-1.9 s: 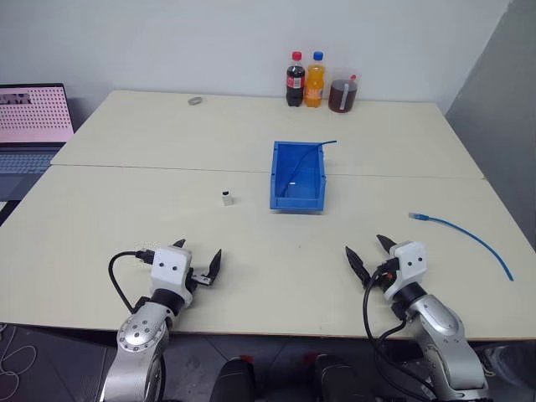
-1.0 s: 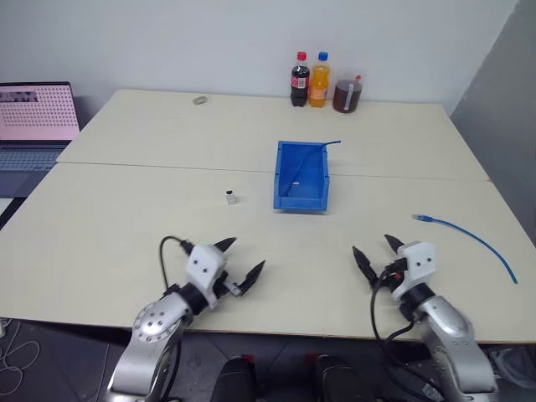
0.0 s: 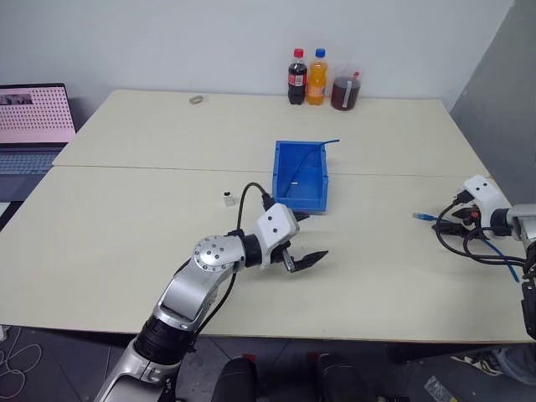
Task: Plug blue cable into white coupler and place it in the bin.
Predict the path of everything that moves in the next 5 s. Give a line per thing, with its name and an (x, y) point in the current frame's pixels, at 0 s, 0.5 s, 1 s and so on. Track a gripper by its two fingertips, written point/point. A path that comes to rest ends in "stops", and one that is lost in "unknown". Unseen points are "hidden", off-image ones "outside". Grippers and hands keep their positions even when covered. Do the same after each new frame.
blue ethernet cable: (469, 235) (459, 244) (400, 245) (335, 245) (323, 244) (323, 244) (330, 239) (340, 232) (353, 225) (360, 226) (367, 227)
left gripper: (310, 215)/(328, 250) (299, 231)/(316, 268) (260, 267)/(273, 304) (231, 249)/(247, 279) (245, 237)/(259, 266) (268, 238)/(274, 261) (277, 240)/(280, 255) (283, 238)/(286, 247) (291, 234)/(292, 240) (294, 236)/(295, 242) (296, 238)/(299, 244)
right gripper: (431, 227)/(451, 214) (422, 229)/(430, 223) (361, 236)/(363, 231) (296, 247)/(296, 236) (292, 271)/(294, 242) (302, 280)/(313, 252) (304, 278)/(319, 252) (304, 271)/(320, 248) (300, 257)/(317, 238) (299, 250)/(311, 236) (298, 244)/(304, 235)

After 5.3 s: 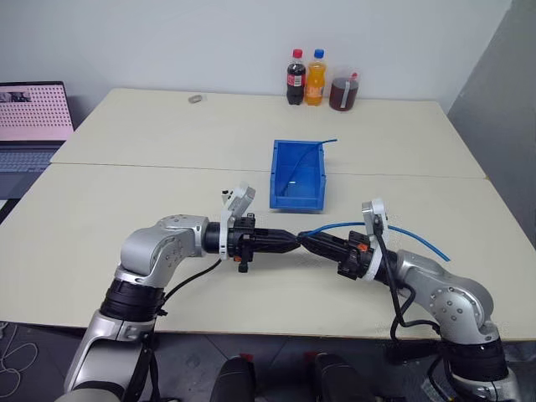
blue ethernet cable: (371, 227) (367, 224) (365, 221) (367, 217) (369, 214) (371, 214) (376, 217) (390, 226) (389, 232) (367, 227) (363, 229)
small white coupler: (228, 198) (228, 198) (228, 198) (228, 198) (230, 197) (231, 196) (234, 200) (258, 226) (288, 257) stops
left gripper: (298, 240)/(301, 245) (276, 233)/(285, 251) (245, 232)/(264, 253) (212, 216)/(241, 223) (210, 198)/(242, 200) (222, 196)/(243, 197) (230, 200)/(241, 202) (255, 223)/(264, 232) (287, 252)/(293, 268) stops
right gripper: (297, 240)/(300, 234) (295, 237)/(297, 231) (295, 232)/(298, 227) (299, 225)/(301, 220) (301, 222)/(303, 217) (303, 222)/(305, 217) (306, 225)/(309, 220) (314, 236)/(317, 230) (310, 247)/(313, 240) (296, 248)/(299, 242) (294, 251)/(297, 243)

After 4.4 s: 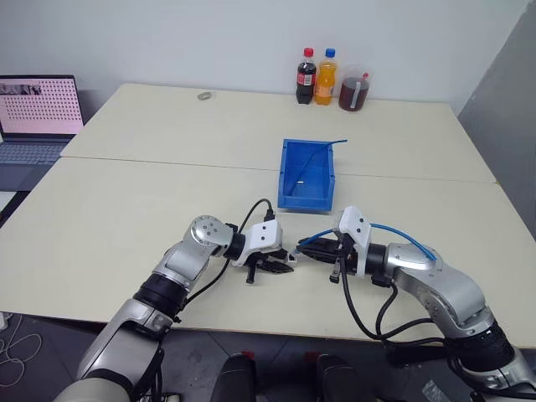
blue ethernet cable: (368, 227) (364, 229) (360, 231) (360, 231) (354, 231) (353, 231) (354, 231) (354, 229) (358, 232) (363, 237) (364, 234)
right gripper: (296, 248)/(299, 241) (295, 250)/(297, 243) (293, 252)/(296, 245) (294, 253)/(297, 245) (291, 253)/(294, 246) (291, 254)/(294, 246) (292, 253)/(295, 246) (293, 254)/(295, 247) (295, 256)/(297, 250) (297, 259)/(300, 253) (295, 255)/(299, 249)

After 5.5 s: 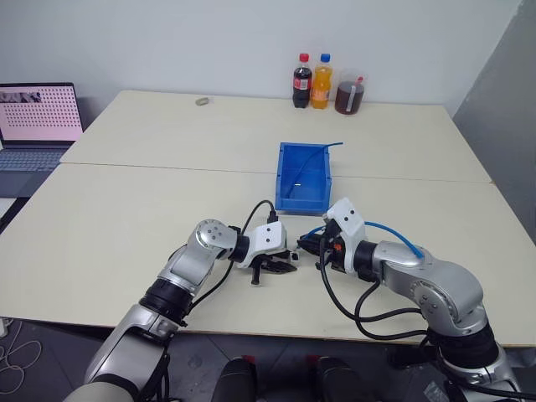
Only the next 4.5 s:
blue ethernet cable: (358, 225) (357, 226) (356, 227) (356, 225) (351, 223) (346, 221) (351, 213) (359, 198) (367, 182) (360, 149)
small white coupler: (293, 258) (293, 258) (293, 259) (292, 259) (292, 259) (292, 260) (293, 250) (294, 234) (296, 218) (316, 193)
left gripper: (292, 253)/(297, 269) (292, 253)/(296, 269) (292, 253)/(296, 269) (291, 253)/(296, 269) (291, 253)/(296, 269) (291, 254)/(296, 270) (287, 244)/(294, 264) (280, 229)/(290, 255) (273, 213)/(286, 245) (251, 195)/(269, 223)
right gripper: (297, 243)/(301, 237) (296, 246)/(299, 241) (295, 249)/(298, 243) (294, 251)/(297, 245) (292, 253)/(295, 246) (291, 254)/(293, 248) (292, 245)/(295, 237) (295, 227)/(298, 220) (297, 209)/(301, 203) (315, 179)/(318, 174)

